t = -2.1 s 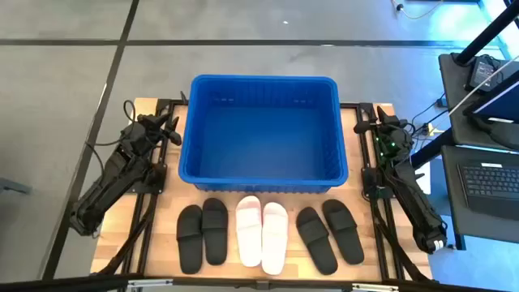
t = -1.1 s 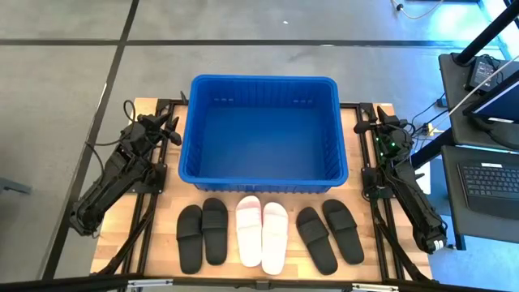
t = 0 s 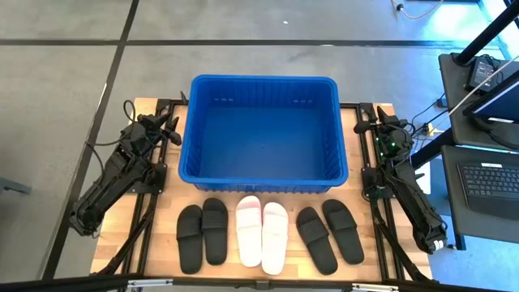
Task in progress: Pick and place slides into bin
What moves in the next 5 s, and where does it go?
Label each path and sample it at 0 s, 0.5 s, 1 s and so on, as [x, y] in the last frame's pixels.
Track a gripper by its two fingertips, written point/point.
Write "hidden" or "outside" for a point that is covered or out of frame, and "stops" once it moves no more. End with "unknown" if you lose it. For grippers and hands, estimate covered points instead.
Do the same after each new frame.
robot's left gripper: [171, 114]/[179, 118] [171, 114]/[179, 118] [171, 114]/[179, 118] [171, 114]/[179, 118] [166, 111]/[174, 115] [175, 108]/[181, 112] [182, 113]/[187, 118] [183, 112]/[188, 120] [183, 110]/[187, 119] [205, 107]/[206, 120] [229, 141]/[230, 155]

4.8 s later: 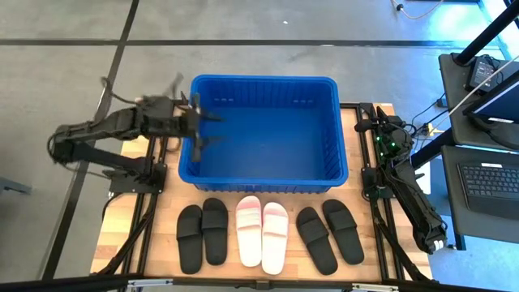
black slide sandal: [190, 239] [190, 239] [190, 239] [190, 239] [190, 239] [190, 239] [190, 239] [190, 239] [190, 254] [205, 224] [219, 171]
robot's left gripper: [227, 123]/[227, 137] [221, 170]/[223, 184] [198, 211]/[200, 224] [193, 223]/[196, 235] [188, 232]/[191, 243] [185, 223]/[189, 234] [186, 222]/[190, 233] [187, 221]/[189, 228] [187, 232]/[187, 232] [201, 223]/[201, 223] [217, 119]/[217, 119]

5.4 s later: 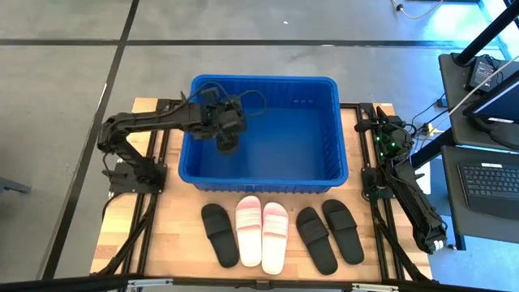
black slide sandal: [229, 124] [224, 120] [220, 121] [216, 124] [216, 123] [216, 122] [216, 123] [215, 127] stops
robot's left gripper: [224, 108]/[224, 108] [222, 105]/[222, 105] [216, 111]/[216, 111] [214, 117]/[214, 117] [213, 111]/[213, 111] [213, 110]/[213, 111] [212, 107]/[213, 112] [212, 109]/[215, 118] [210, 114]/[213, 122] [216, 122]/[219, 130] [239, 121]/[242, 130]

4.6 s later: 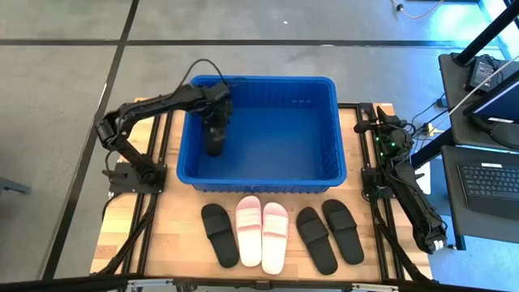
black slide sandal: [220, 235] [220, 235] [220, 235] [220, 235] [220, 235] [219, 234] [219, 234] [220, 236] [221, 239] [228, 218] [243, 160]
robot's left gripper: [220, 122]/[223, 130] [243, 124]/[246, 135] [244, 176]/[244, 189] [233, 225]/[234, 238] [217, 227]/[221, 237] [211, 217]/[215, 226] [207, 216]/[212, 224] [209, 218]/[212, 224] [212, 232]/[212, 232] [231, 181]/[231, 181] [239, 106]/[239, 106]

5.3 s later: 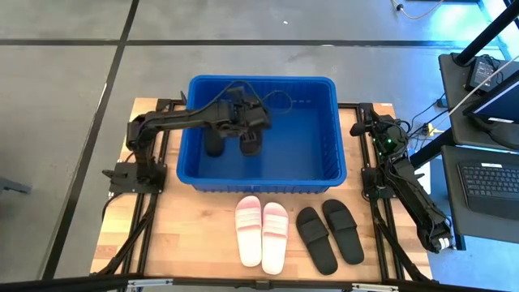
black slide sandal: [252, 126] [247, 123] [242, 122] [238, 124] [236, 124] [235, 125] [235, 125] [234, 126] [233, 128] stops
robot's left gripper: [246, 107]/[246, 107] [241, 107]/[241, 107] [237, 107]/[237, 107] [232, 111]/[232, 111] [232, 112]/[232, 112] [233, 112]/[233, 113] [233, 111]/[233, 114] [229, 108]/[230, 114] [230, 109]/[231, 115] [231, 115]/[232, 122] [227, 108]/[230, 117]

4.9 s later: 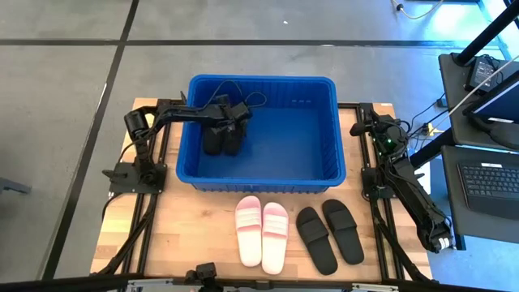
robot's left gripper: [227, 108]/[229, 118] [227, 114]/[230, 123] [226, 117]/[229, 126] [229, 116]/[232, 125] [224, 111]/[227, 120] [222, 114]/[225, 124] [229, 115]/[233, 124] [253, 132]/[252, 142] [251, 170]/[248, 182] [240, 205]/[236, 219] [245, 219]/[244, 232]

